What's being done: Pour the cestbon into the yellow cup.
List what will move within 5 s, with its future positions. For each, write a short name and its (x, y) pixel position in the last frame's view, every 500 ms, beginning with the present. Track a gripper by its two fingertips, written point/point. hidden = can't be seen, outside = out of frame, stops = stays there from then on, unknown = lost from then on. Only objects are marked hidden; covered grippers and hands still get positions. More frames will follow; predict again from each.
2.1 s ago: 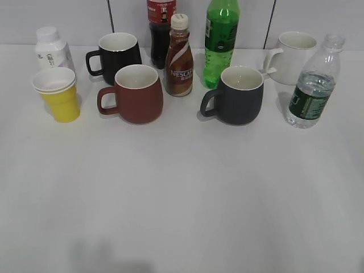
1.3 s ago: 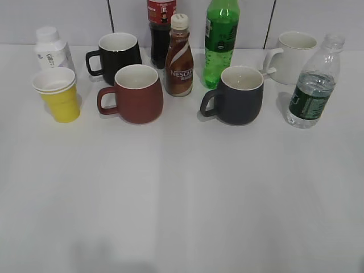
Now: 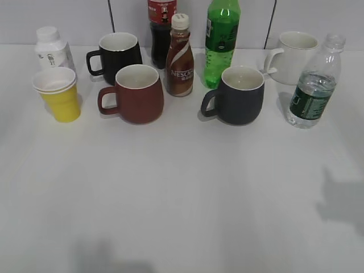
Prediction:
yellow paper cup: (58, 94) (58, 94) (58, 94) (57, 94) (57, 94) (56, 94) (57, 106) (73, 127) (112, 132) (145, 118) (161, 113)
robot's left gripper: outside outside (14, 99)/(44, 102) (46, 109)/(72, 115) (57, 99)/(82, 105) (62, 97)/(81, 101) (61, 109)/(80, 116) (86, 131)/(102, 143) (134, 135)/(148, 153) (165, 120)/(178, 139) (173, 115)/(187, 133)
robot's right gripper: outside outside (349, 79)/outside (343, 72)/outside (343, 68)/outside (343, 68)/outside (327, 84)/(362, 87) (316, 97)/(349, 98) (297, 99)/(331, 96) (288, 93)/(319, 91) (292, 87)/(315, 86)

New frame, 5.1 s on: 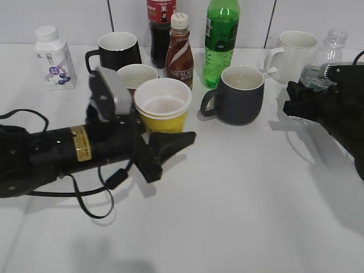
yellow paper cup: (163, 112) (173, 118) (184, 125) (189, 126) (192, 130) (193, 131) (194, 130) (200, 134) stops
clear water bottle with green label: (318, 78) (302, 70) (287, 61) (267, 58) (258, 58) (255, 60) (254, 62) (252, 65) (251, 68) stops
robot's left gripper: (177, 118)/(191, 136) (189, 123)/(202, 142) (194, 130)/(207, 151) (198, 132)/(211, 151) (201, 138)/(213, 158) (201, 138)/(213, 158) (201, 137)/(214, 156) (208, 143)/(221, 164) stops
robot's right gripper: (292, 87)/(315, 86) (284, 103)/(307, 96) (258, 78)/(279, 60) (232, 71)/(247, 46) (236, 67)/(248, 39) (238, 67)/(247, 38) (236, 69)/(244, 41) (237, 69)/(242, 41) stops

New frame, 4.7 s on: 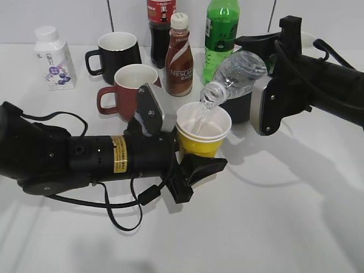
yellow paper cup: (201, 135) (202, 135) (202, 136) (202, 136) (201, 134) (189, 118) (142, 95) (80, 72) (47, 65) (50, 73) (61, 80)
clear water bottle with green label: (251, 69) (251, 70) (251, 70) (251, 70) (253, 62) (263, 34) (288, 27) (317, 37) (331, 46) (328, 57) (326, 61)
robot's left gripper: (209, 142)/(222, 163) (209, 143)/(222, 163) (209, 143)/(222, 164) (209, 144)/(221, 164) (209, 142)/(222, 163) (205, 126)/(219, 146) (151, 99)/(167, 114) (90, 78)/(108, 89) (48, 71)/(68, 76) (59, 80)/(78, 85) (70, 87)/(87, 92)
robot's right gripper: (238, 69)/(240, 42) (238, 69)/(239, 42) (239, 69)/(239, 42) (240, 68)/(239, 42) (237, 68)/(242, 40) (224, 48)/(243, 22) (260, 7)/outside (294, 29)/(321, 27) (310, 54)/(337, 54) (304, 68)/(331, 67) (304, 70)/(331, 69)

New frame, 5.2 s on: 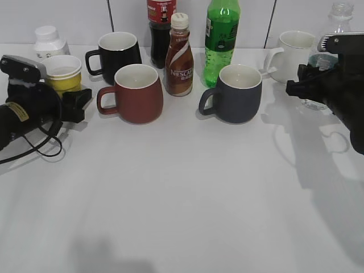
yellow paper cup: (64, 82) (66, 89) stops
clear water bottle with green label: (326, 60) (326, 60) (326, 59) (317, 60) (309, 73) (311, 75) (312, 76) stops
robot's left gripper: (70, 87)/(88, 93) (72, 93)/(92, 100) (66, 99)/(89, 107) (49, 106)/(75, 114) (27, 97)/(56, 105) (18, 73)/(49, 81) (21, 77)/(55, 84) outside outside outside outside
robot's right gripper: (304, 70)/(331, 69) (304, 70)/(331, 68) (304, 69)/(330, 68) (295, 69)/(321, 67) (289, 81)/(313, 81) (286, 85)/(318, 86) (295, 107)/(329, 107) (290, 149)/(323, 145) (344, 210)/outside outside outside

